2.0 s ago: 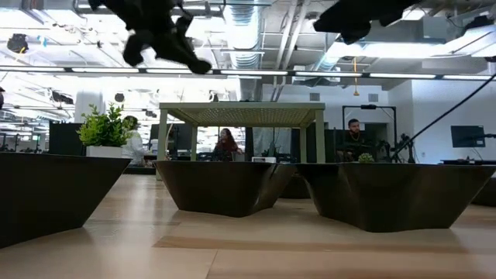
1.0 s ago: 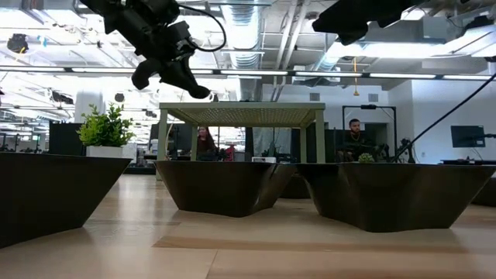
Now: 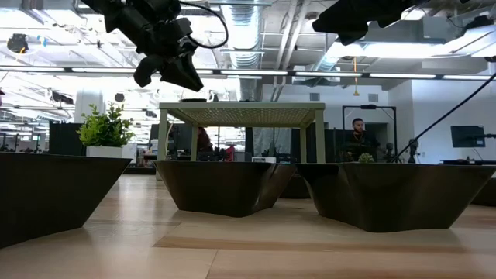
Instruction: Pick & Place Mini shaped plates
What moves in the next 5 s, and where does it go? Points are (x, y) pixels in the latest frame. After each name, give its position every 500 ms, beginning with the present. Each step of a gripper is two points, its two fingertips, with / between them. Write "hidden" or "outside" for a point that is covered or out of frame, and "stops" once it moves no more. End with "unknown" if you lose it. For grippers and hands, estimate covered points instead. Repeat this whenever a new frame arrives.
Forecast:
small dark mini plate: (194, 102) (194, 102) (194, 101) (194, 101) (195, 102) (195, 102) (195, 102) (196, 101) (199, 96) (191, 75) (195, 99)
robot's left gripper: (201, 87)/(198, 90) (203, 87)/(202, 88) (203, 84)/(205, 84) (204, 101)/(206, 103) (205, 83)/(207, 84) (205, 94)/(207, 95) (206, 97)/(208, 98) (206, 98)/(206, 98) (209, 89)/(209, 89) (192, 71)/(192, 71) (193, 95)/(193, 95)

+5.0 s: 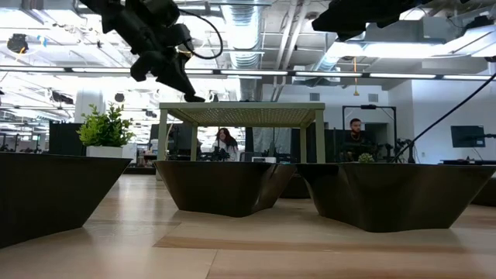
black star-shaped bowl: (394, 195) (394, 195) (394, 195) (394, 195) (394, 195) (394, 195) (394, 195) (394, 195) (394, 195) (394, 195) (360, 196)
robot's left gripper: (193, 95)/(193, 95) (191, 98)/(190, 98) (220, 58)/(218, 57) (214, 27)/(210, 25) (215, 31)/(213, 29) (215, 31)/(213, 28) (216, 30)/(213, 28) (216, 30)/(213, 28) (217, 29)/(214, 27) outside outside
robot's right gripper: (321, 19)/(314, 24) (321, 19)/(314, 24) (320, 18)/(314, 24) outside/(349, 7) outside outside outside outside outside outside (413, 74)/(413, 74)

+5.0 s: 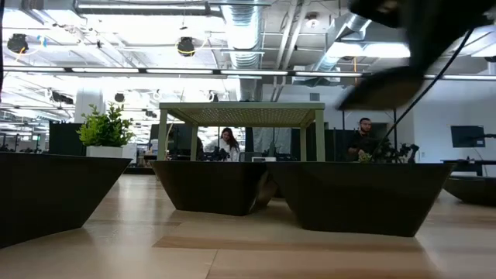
rounded dark mini plate: (381, 91) (274, 90) (255, 88) (236, 86) (235, 89) (233, 90) (228, 87) (232, 74) (226, 67) (221, 61) (215, 55)
robot's left gripper: outside outside (236, 52)/(229, 54) (242, 70)/(239, 72) (238, 77)/(234, 79) (235, 80)/(234, 81) (232, 83)/(232, 83) (230, 70)/(230, 70) (195, 33)/(195, 33) (190, 55)/(190, 55) (209, 54)/(209, 54)
robot's right gripper: (413, 74)/(413, 74) (278, 89)/(278, 89) (250, 86)/(250, 86) (242, 81)/(242, 81) (243, 81)/(243, 81) (243, 82)/(243, 82) (239, 79)/(236, 77) (278, 11)/(267, 12) outside outside (313, 15)/(308, 17)

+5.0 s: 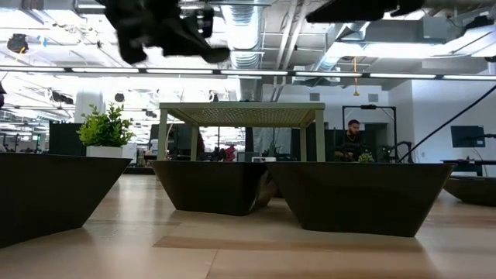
rounded dark mini plate: (215, 55) (210, 56) (204, 58) (199, 64) (199, 84) (198, 92) (196, 98) (195, 100) stops
robot's left gripper: (209, 54)/(209, 54) (230, 94)/(229, 94) (222, 70)/(221, 70) (193, 60)/(193, 60) (196, 81)/(195, 81) (195, 90)/(195, 90) (193, 97)/(193, 97) (195, 96)/(194, 96) (199, 96)/(197, 96) (214, 59)/(211, 59) (218, 24)/(213, 21)

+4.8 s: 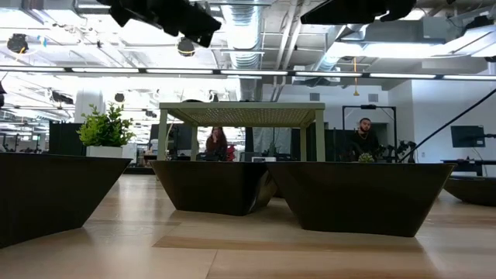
fish-shaped dark mini plate: hidden hidden hidden hidden hidden hidden hidden (389, 121) (331, 118) (284, 114) (269, 112)
robot's left gripper: (218, 26)/(213, 23) (223, 35)/(217, 33) (227, 40)/(221, 38) (227, 39)/(222, 37) (229, 37)/(224, 35) (229, 36)/(224, 35) (229, 36)/(224, 34) outside (252, 46)/(240, 46) (264, 96)/(248, 98) (261, 98)/(248, 100)
robot's right gripper: (306, 18)/(302, 19) (317, 12)/(312, 14) (390, 80)/(386, 90) outside outside outside outside outside (366, 119)/(366, 119) (318, 115)/(318, 115) (298, 111)/(298, 111)

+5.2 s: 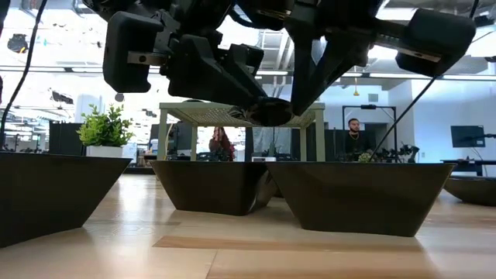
fish-shaped dark mini plate: (263, 112) (259, 110) (255, 110) (250, 102) (227, 49) (199, 58) (199, 89) (195, 92) (195, 93) (195, 95) (194, 101)
robot's left gripper: (261, 99)/(248, 100) (253, 102)/(251, 102) (250, 104)/(250, 104) (250, 108)/(249, 108) (221, 25)/(221, 25) (201, 66)/(201, 66) (205, 87)/(205, 87) (199, 91)/(199, 91) (199, 92)/(199, 92) (200, 94)/(200, 94) (200, 99)/(199, 99)
robot's right gripper: (294, 112)/(294, 112) (291, 111)/(291, 111) (287, 108)/(274, 102) (307, 57)/(294, 50) (368, 47)/(360, 46) (322, 76)/(319, 72) (314, 92)/(311, 89) stops

